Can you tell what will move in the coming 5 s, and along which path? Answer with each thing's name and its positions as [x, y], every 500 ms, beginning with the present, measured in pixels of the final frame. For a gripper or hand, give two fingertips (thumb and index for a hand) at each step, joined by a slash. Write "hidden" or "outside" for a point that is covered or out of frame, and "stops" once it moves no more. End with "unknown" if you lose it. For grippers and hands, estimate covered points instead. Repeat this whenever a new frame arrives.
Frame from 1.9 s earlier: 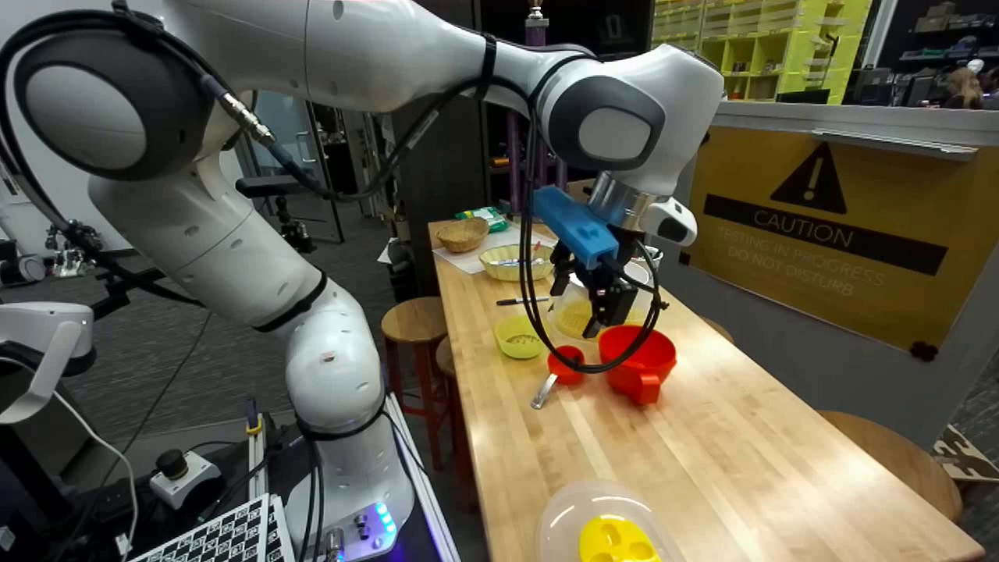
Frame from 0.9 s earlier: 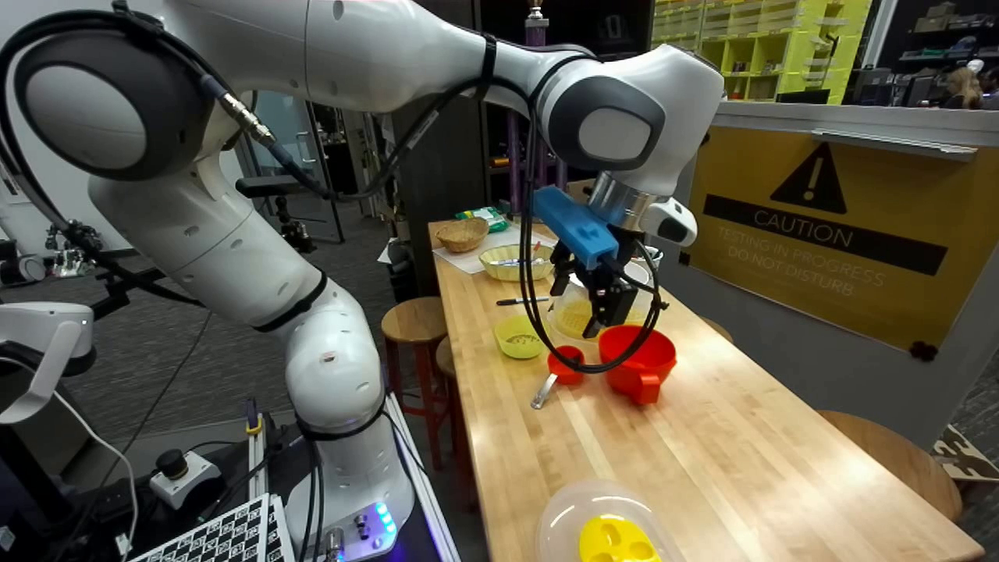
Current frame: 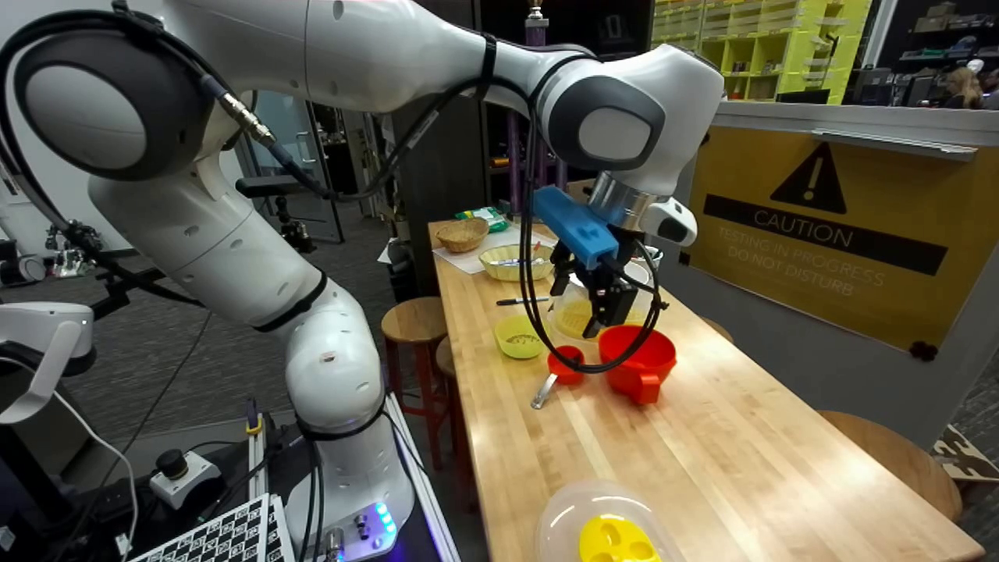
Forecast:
gripper: [588, 336]/[557, 297] [589, 337]/[558, 299] [593, 344]/[561, 307] [593, 358]/[561, 321] [577, 371]/[545, 335] [564, 382]/[532, 347] [555, 386]/[520, 355] [527, 364]/[496, 337] [519, 345]/[495, 319] [542, 347]/[523, 319] [551, 358]/[535, 328]

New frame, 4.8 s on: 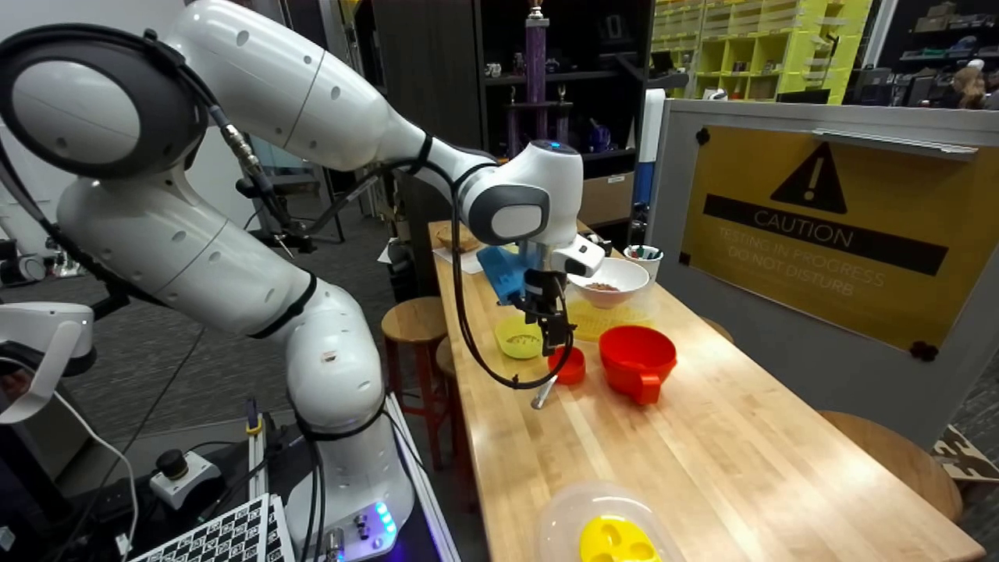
gripper: [548, 353]/[531, 324] [552, 366]/[537, 335] [557, 381]/[536, 350] [565, 388]/[535, 359] [565, 385]/[529, 361] [563, 375]/[525, 354] [558, 372]/[518, 352] [554, 370]/[514, 351] [551, 372]/[514, 350] [558, 373]/[522, 351] [578, 386]/[541, 363]

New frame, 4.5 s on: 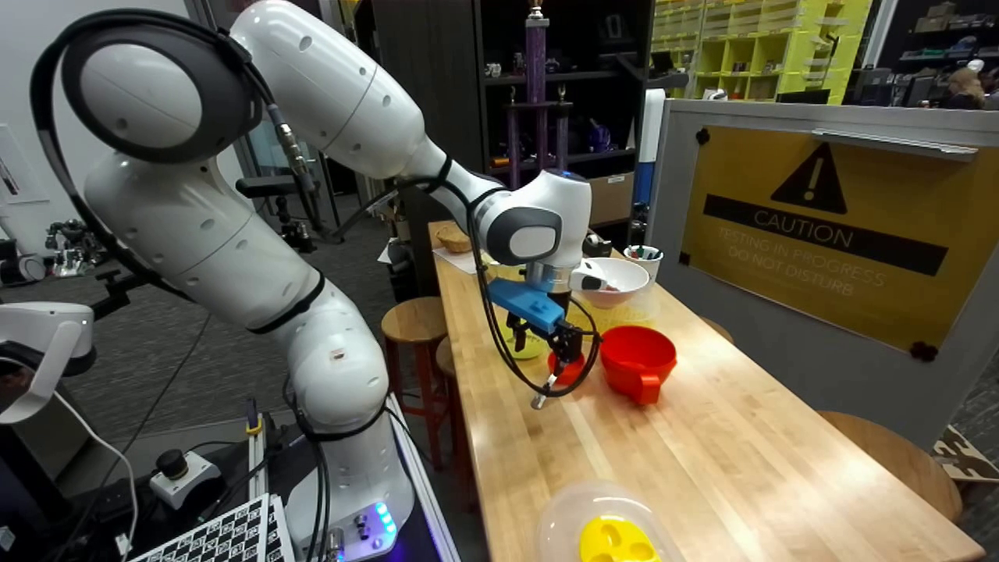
gripper: [557, 373]/[521, 351] [577, 384]/[539, 361] [590, 402]/[550, 379] [593, 404]/[553, 381] [594, 404]/[552, 381] [592, 400]/[550, 379] [591, 395]/[548, 377] [583, 386]/[541, 369] stops

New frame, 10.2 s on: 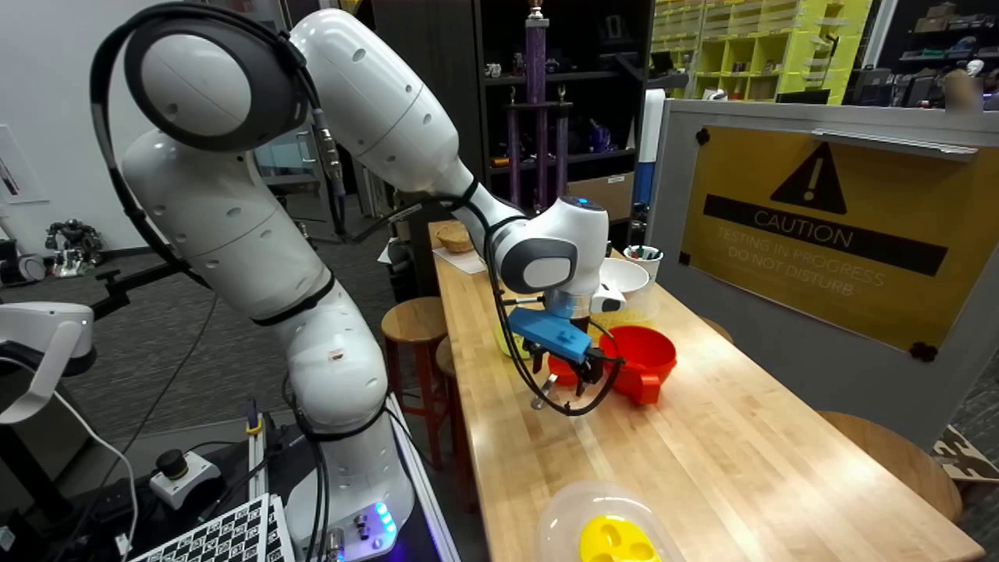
small red measuring cup with metal handle: [562, 370] [562, 370] [562, 370] [566, 372] [568, 371] [572, 364] [576, 356] [581, 348] [585, 341] [589, 334] [590, 308]
gripper: [579, 392]/[539, 372] [577, 396]/[536, 377] [576, 396]/[538, 379] [564, 395]/[549, 388] [560, 393]/[553, 390] [563, 392]/[555, 389] [571, 384]/[564, 381] [572, 372]/[564, 370] [578, 368]/[569, 366] [582, 366]/[573, 365] [586, 327]/[578, 326]

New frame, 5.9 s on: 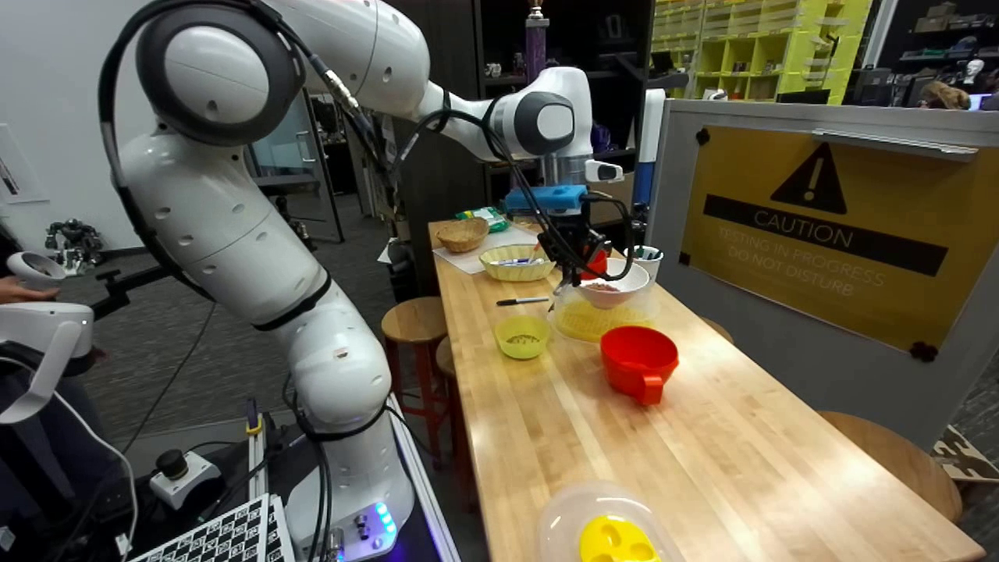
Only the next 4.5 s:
small red measuring cup with metal handle: [592, 264] [596, 257] [601, 251] [606, 245] [615, 248] [615, 249] [613, 242] [600, 242] [585, 238] [570, 226]
hand on the left: [30, 278]/[58, 292] [27, 278]/[54, 291] [24, 279]/[50, 291] [22, 279]/[47, 290] [22, 270]/[45, 286] [37, 271]/[59, 283] [50, 275]/[73, 287] [67, 280]/[90, 293] [95, 264]/[115, 280] [117, 254]/[136, 270]
hand on the right: [105, 353]/[95, 362] [110, 352]/[100, 362] [115, 351]/[105, 361] [120, 350]/[109, 361] [122, 350]/[111, 361] [121, 352]/[110, 361] [120, 355]/[109, 365] [131, 355]/[123, 365] [165, 342]/[157, 351] [183, 334]/[175, 343]
gripper: [576, 284]/[569, 283] [573, 269]/[567, 268] [584, 262]/[579, 260] [592, 262]/[588, 261] [597, 266]/[593, 264] [600, 266]/[595, 266] [600, 257]/[595, 258] [586, 259]/[581, 260] [573, 261]/[568, 261] [548, 231]/[542, 232]

